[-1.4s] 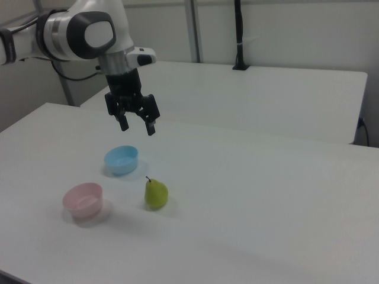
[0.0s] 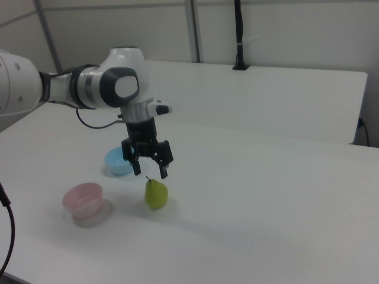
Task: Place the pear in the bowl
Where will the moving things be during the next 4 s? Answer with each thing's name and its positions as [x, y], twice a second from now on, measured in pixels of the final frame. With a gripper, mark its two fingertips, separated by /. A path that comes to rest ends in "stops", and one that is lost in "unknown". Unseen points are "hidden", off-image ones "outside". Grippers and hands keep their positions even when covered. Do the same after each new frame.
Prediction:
green pear: [156, 194] [156, 194] [156, 191] [149, 184] [109, 168] [93, 173] [88, 190] [86, 197] [86, 197]
gripper: [164, 178]/[140, 175] [161, 189]/[137, 188] [162, 194]/[144, 194] [162, 182]/[146, 182] [120, 160]/[103, 161] [90, 177]/[73, 179] [93, 189]/[71, 191] [99, 169]/[74, 171] [140, 140]/[115, 137]

